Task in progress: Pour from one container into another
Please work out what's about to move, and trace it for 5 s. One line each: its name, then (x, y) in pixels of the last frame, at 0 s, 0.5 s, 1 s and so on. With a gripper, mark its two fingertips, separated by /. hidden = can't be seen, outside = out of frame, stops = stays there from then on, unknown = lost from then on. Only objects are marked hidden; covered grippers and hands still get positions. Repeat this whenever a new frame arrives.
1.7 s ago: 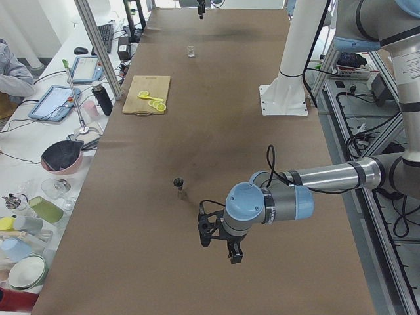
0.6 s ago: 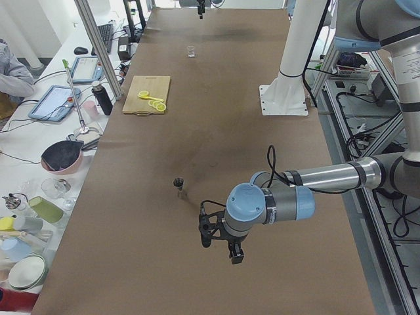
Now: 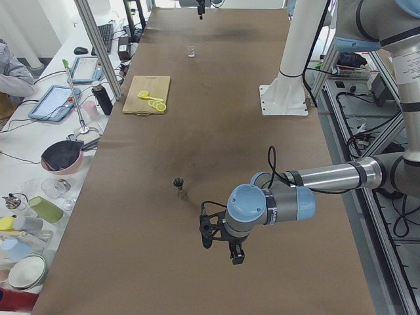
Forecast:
robot's right gripper: (203, 22)/(205, 17) (203, 23)/(205, 17) (202, 23)/(205, 18) (202, 23)/(204, 18) (201, 23)/(204, 18) (201, 23)/(203, 18) (195, 23)/(197, 19) (190, 20)/(191, 16) (187, 27)/(185, 24) (190, 28)/(185, 27) (199, 33)/(191, 32)

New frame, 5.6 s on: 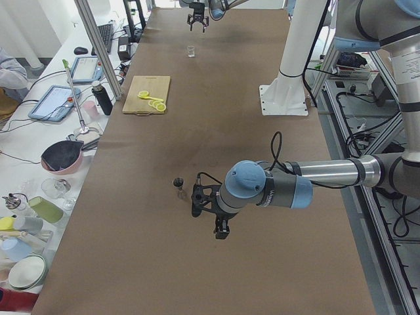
robot's left gripper: (217, 232)/(217, 205) (200, 210)/(211, 188) (187, 201)/(204, 187) (185, 195)/(202, 187) (189, 191)/(203, 182) (196, 192)/(207, 179) (209, 204)/(215, 187) (218, 207)/(223, 190) (220, 208)/(225, 190) (224, 203)/(229, 187) (222, 207)/(227, 190)
robot's right gripper: (204, 36)/(193, 34) (206, 40)/(194, 39) (201, 43)/(189, 42) (197, 45)/(186, 45) (197, 47)/(186, 46) (197, 49)/(186, 49) (198, 51)/(186, 51) (198, 53)/(186, 53) stops

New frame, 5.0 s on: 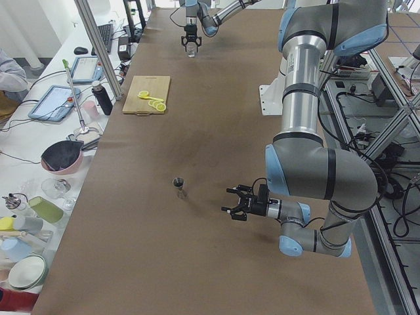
steel jigger: (179, 188) (179, 188) (179, 188) (179, 188) (179, 188) (179, 188) (179, 188) (179, 188) (179, 185) (178, 178) (178, 158)
small clear glass cup: (191, 51) (191, 51) (190, 50) (189, 49) (184, 45) (181, 41) (178, 39) (177, 39) (177, 41) stops
robot's left gripper: (222, 207)/(227, 190) (219, 213)/(223, 196) (218, 203)/(220, 187) (212, 194)/(212, 180) (198, 195)/(196, 181) (187, 194)/(184, 180) (183, 194)/(180, 181) (177, 195)/(173, 183) (174, 192)/(171, 183) (173, 187)/(172, 184) (170, 158)/(170, 155)
robot's right gripper: (198, 55)/(188, 55) (198, 55)/(188, 55) (197, 56)/(189, 55) (193, 53)/(187, 53) (189, 49)/(182, 49) (184, 46)/(178, 45) (183, 45)/(177, 44) (181, 44)/(175, 43) (181, 46)/(174, 45) (182, 48)/(175, 47) (182, 50)/(176, 49)

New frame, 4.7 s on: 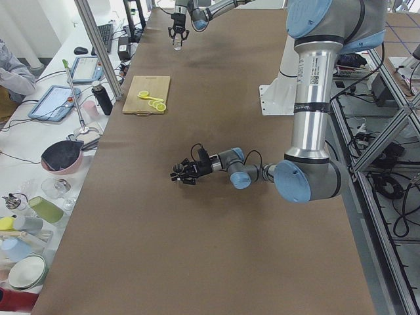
steel jigger: (178, 174) (178, 141) (178, 109) (177, 77) (185, 73) (193, 71) (201, 69) (203, 67) (204, 66) (205, 64) (205, 62)
small clear glass cup: (177, 44) (177, 41) (177, 38) (177, 35) (180, 36) (184, 37) (187, 38) (191, 40) (194, 42) (198, 41) (200, 39)
robot's left gripper: (172, 178)/(171, 174) (168, 136)/(167, 133) (165, 99)/(165, 96) (171, 80)/(172, 78) (180, 67)/(182, 66) (190, 70)/(192, 69) (196, 73)/(198, 71) (198, 72)/(200, 70) (200, 70)/(202, 69) (200, 66)/(202, 65) (200, 64)/(202, 63)
robot's right gripper: (182, 49)/(175, 48) (182, 50)/(175, 49) (181, 47)/(175, 46) (182, 41)/(175, 40) (184, 36)/(176, 35) (189, 40)/(181, 39) (192, 46)/(185, 44) (195, 46)/(187, 45) (199, 48)/(192, 47) (202, 49)/(195, 48) (206, 44)/(198, 44)

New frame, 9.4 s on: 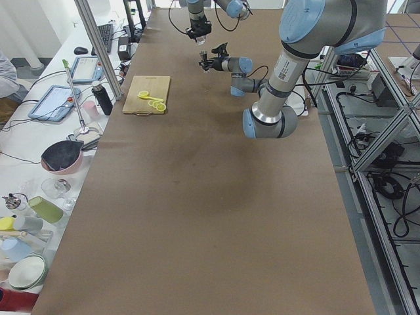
steel jigger: (205, 62) (205, 62) (205, 62) (205, 62) (205, 62) (205, 62) (205, 62) (204, 62) (201, 64) (197, 66) (194, 71)
small clear glass cup: (200, 40) (201, 42) (202, 44) (203, 46) (203, 47) (203, 47) (202, 45) (201, 41) (199, 33) (197, 24) (196, 19)
robot's left gripper: (200, 64)/(202, 63) (200, 64)/(202, 63) (200, 64)/(202, 63) (200, 64)/(202, 63) (200, 64)/(202, 63) (200, 64)/(202, 63) (200, 64)/(202, 63) (200, 65)/(202, 63) (200, 65)/(202, 63) (197, 65)/(199, 64) (186, 73)/(188, 72)
robot's right gripper: (206, 41)/(198, 44) (207, 42)/(200, 45) (207, 43)/(199, 46) (207, 44)/(200, 47) (208, 43)/(201, 47) (208, 43)/(200, 47) (207, 43)/(200, 47) (205, 43)/(198, 46) (203, 36)/(196, 39) (201, 23)/(194, 25) (200, 24)/(192, 24)

